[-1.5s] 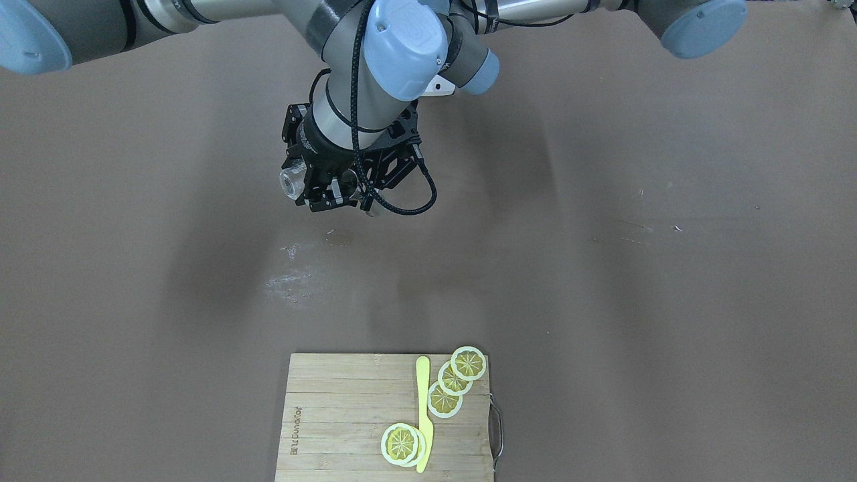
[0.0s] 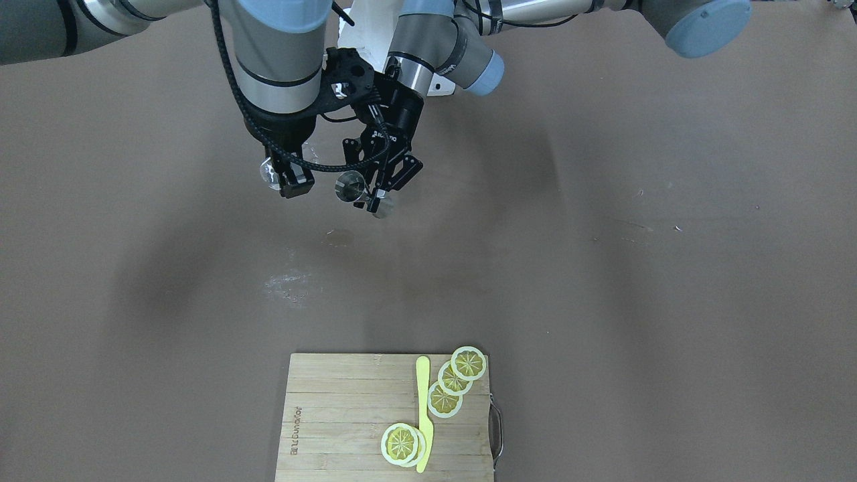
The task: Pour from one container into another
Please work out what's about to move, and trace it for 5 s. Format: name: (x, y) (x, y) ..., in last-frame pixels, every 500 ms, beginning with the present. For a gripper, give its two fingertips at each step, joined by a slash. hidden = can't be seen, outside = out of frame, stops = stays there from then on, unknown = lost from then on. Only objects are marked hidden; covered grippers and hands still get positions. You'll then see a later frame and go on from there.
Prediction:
small clear glass cup: (279, 171) (250, 178) (221, 185) (185, 194) (143, 204) (114, 217) (101, 231) (113, 238) (125, 246) (147, 253) (170, 248)
steel jigger: (362, 194) (428, 206) (494, 218) (552, 225) (604, 227) (625, 228) (626, 227) (637, 226) (648, 225) stops
robot's left gripper: (370, 221)/(359, 218) (413, 224)/(402, 221) (489, 235)/(478, 232) (561, 254)/(550, 251) (612, 254)/(600, 252) (636, 249)/(624, 247) (627, 253)/(615, 251) (635, 256)/(623, 254) (649, 248)/(637, 248) (652, 245)/(641, 245) (655, 241)/(644, 243)
robot's right gripper: (276, 174)/(290, 204) (247, 185)/(259, 214) (216, 204)/(226, 232) (193, 214)/(198, 240) (155, 220)/(155, 247) (128, 233)/(124, 259) (118, 245)/(112, 270) (139, 246)/(136, 269) (145, 254)/(143, 275) (156, 267)/(154, 289) (186, 256)/(186, 278)

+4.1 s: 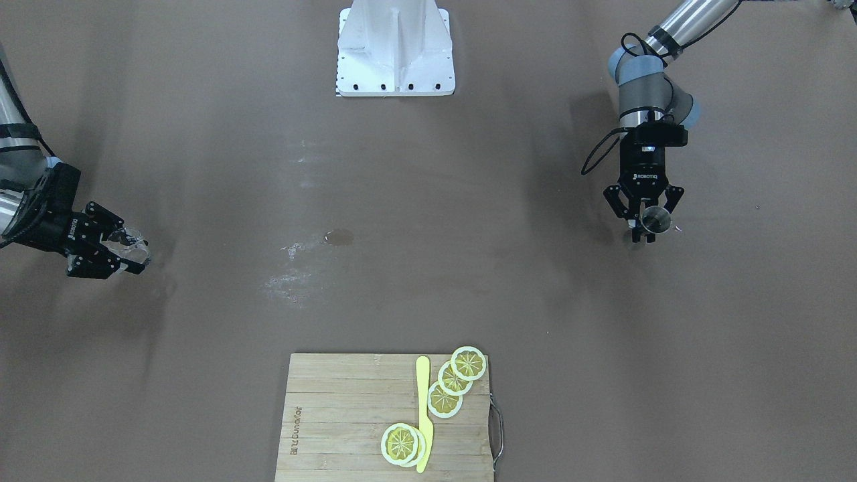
small clear glass cup: (129, 248) (153, 255) (176, 245) (190, 236) (193, 228) (197, 220) (201, 215) (204, 212) stops
steel jigger: (651, 225) (653, 225) (653, 221) (648, 217) (640, 214) (631, 211) stops
robot's left gripper: (650, 246)/(638, 246) (654, 244)/(642, 245) (655, 240)/(645, 241) (649, 233)/(639, 235) (640, 230)/(630, 232) (633, 226)/(622, 228) (635, 217)/(607, 220) (643, 182)/(598, 184) (677, 134)/(632, 129) (742, 131)/(698, 122) (767, 141)/(721, 130)
robot's right gripper: (145, 257)/(143, 279) (165, 267)/(164, 289) (191, 251)/(192, 273) (201, 231)/(204, 254) (196, 231)/(199, 254) (210, 218)/(214, 241) (212, 212)/(216, 234) (212, 208)/(216, 230) (211, 206)/(216, 233) (199, 203)/(205, 245) (197, 190)/(202, 233)

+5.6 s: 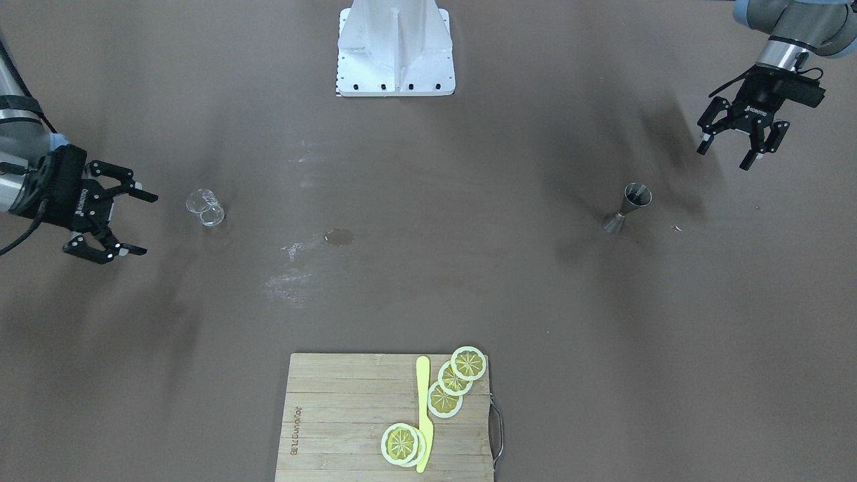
robot's left gripper: (741, 169)/(701, 156) (758, 186)/(720, 177) (816, 194)/(774, 190) outside outside outside outside stops
robot's right gripper: (154, 211)/(146, 261) (76, 280)/(39, 336) outside outside outside outside outside outside stops

